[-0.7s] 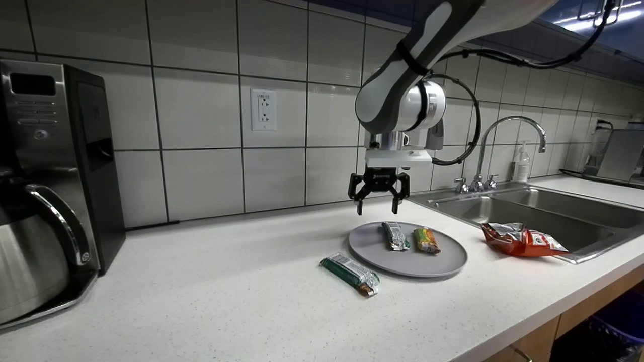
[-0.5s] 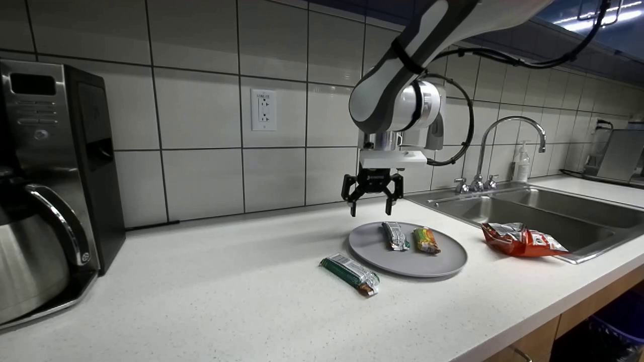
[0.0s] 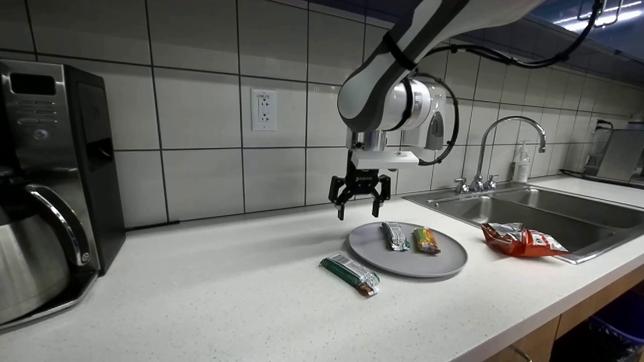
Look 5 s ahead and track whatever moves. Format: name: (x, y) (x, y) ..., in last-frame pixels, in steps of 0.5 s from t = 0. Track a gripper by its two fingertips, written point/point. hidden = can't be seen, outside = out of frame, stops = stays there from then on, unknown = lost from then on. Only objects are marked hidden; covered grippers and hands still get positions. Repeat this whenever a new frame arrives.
gripper: (373, 216)/(342, 219) (357, 219)/(328, 224) (349, 225)/(322, 234) (346, 230)/(322, 242) (340, 235)/(312, 248) (348, 245)/(317, 257) (352, 249)/(321, 261) (338, 244)/(307, 257) (339, 250)/(307, 263) (346, 255)/(313, 268) (348, 258)/(318, 271)

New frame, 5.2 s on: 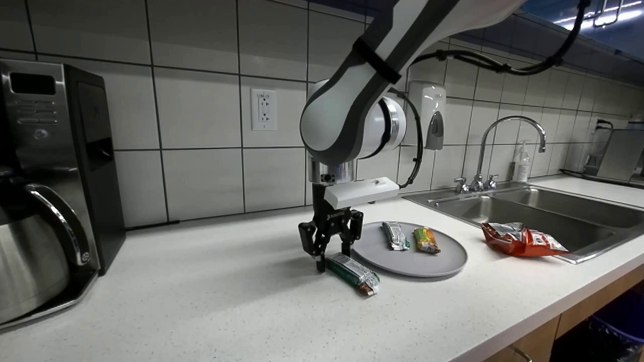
green and silver snack bar: (352, 274) (345, 267) (337, 249) (350, 238) (364, 229) (381, 234) (387, 245) (381, 251) stops
gripper: (345, 260)/(322, 270) (336, 253)/(321, 259) (331, 237)/(316, 242) (342, 225)/(327, 229) (363, 215)/(348, 218) (382, 221)/(366, 223) (392, 229)/(373, 233) (401, 224)/(365, 229) (397, 213)/(361, 218) (393, 206)/(356, 210) (399, 201)/(362, 207)

